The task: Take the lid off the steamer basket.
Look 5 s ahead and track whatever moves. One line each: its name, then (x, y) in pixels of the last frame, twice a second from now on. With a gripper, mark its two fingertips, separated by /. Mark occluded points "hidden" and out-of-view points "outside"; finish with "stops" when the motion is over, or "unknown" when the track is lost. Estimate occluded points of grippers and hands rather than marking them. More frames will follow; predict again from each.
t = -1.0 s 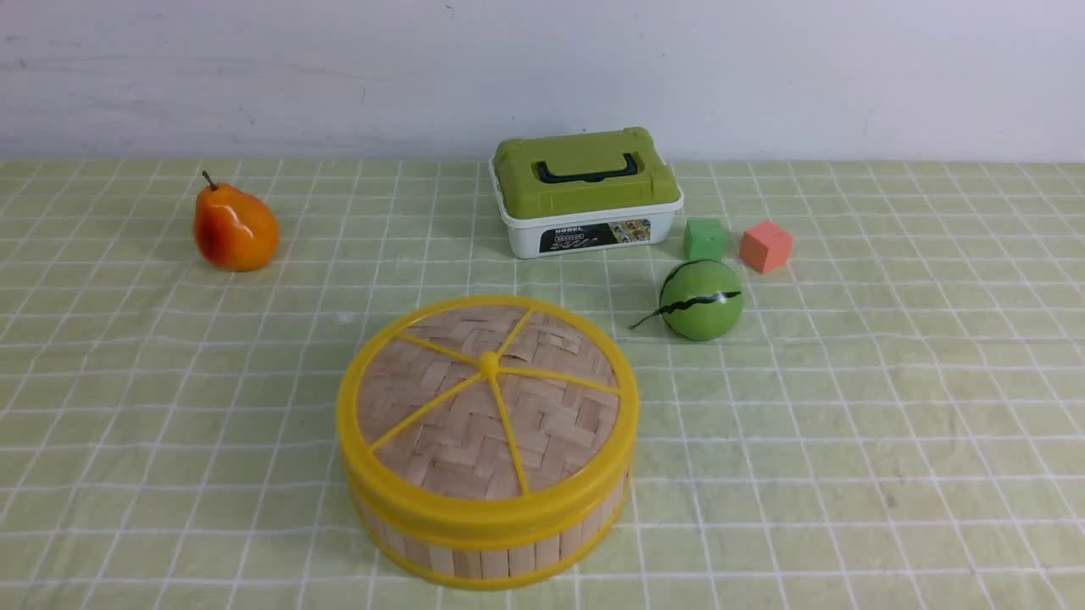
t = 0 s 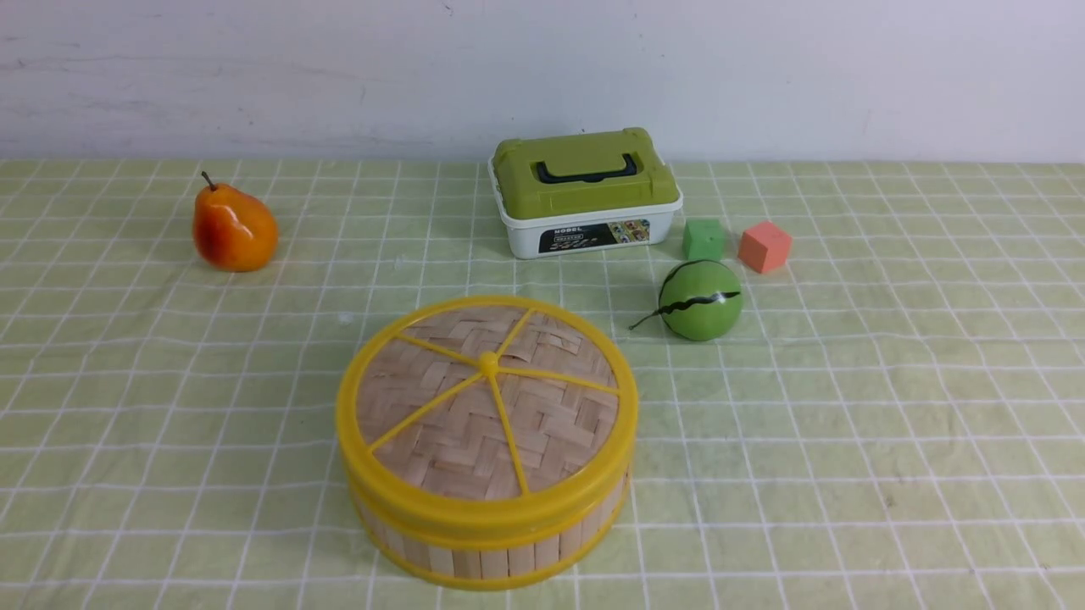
yellow-rimmed woven bamboo lid: (487, 415) (487, 415) (487, 415) (487, 415) (487, 415) (487, 415) (487, 415) (487, 415) (487, 415) (490, 385) (629, 215)
robot's right gripper: outside outside outside outside outside outside (620, 311)/(625, 304) (459, 393)/(504, 346) (474, 382)/(495, 363) (480, 368)/(490, 360) (623, 165)/(635, 154)

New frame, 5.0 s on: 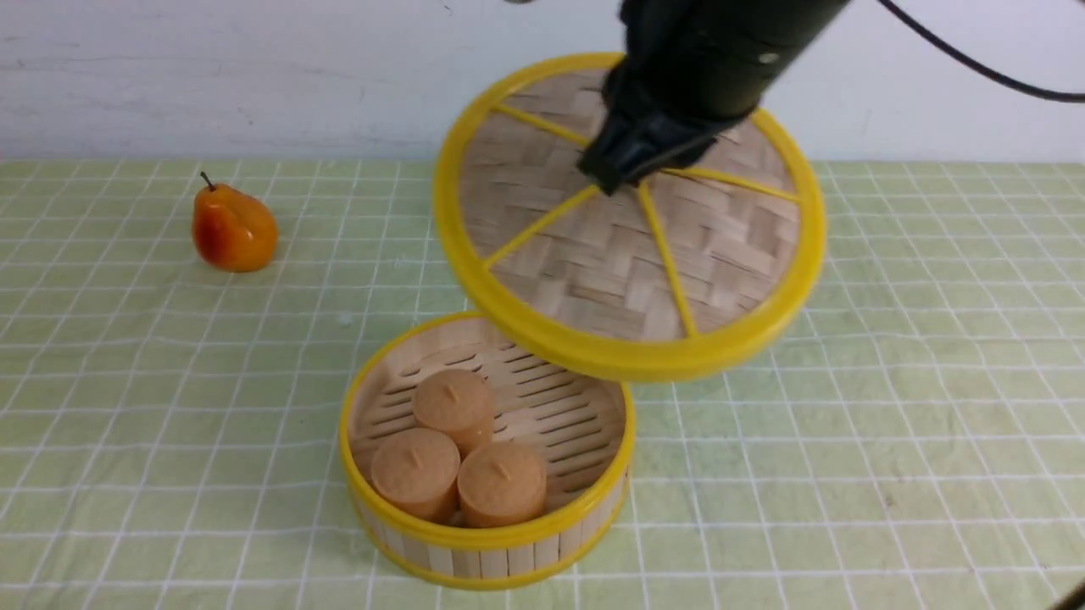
yellow-rimmed woven bamboo lid: (629, 215) (870, 422) (817, 469) stops
robot's right gripper: (623, 165)/(635, 154) (867, 369)/(880, 364) (804, 425)/(833, 415) (955, 226)/(1014, 207) outside outside outside outside outside outside outside

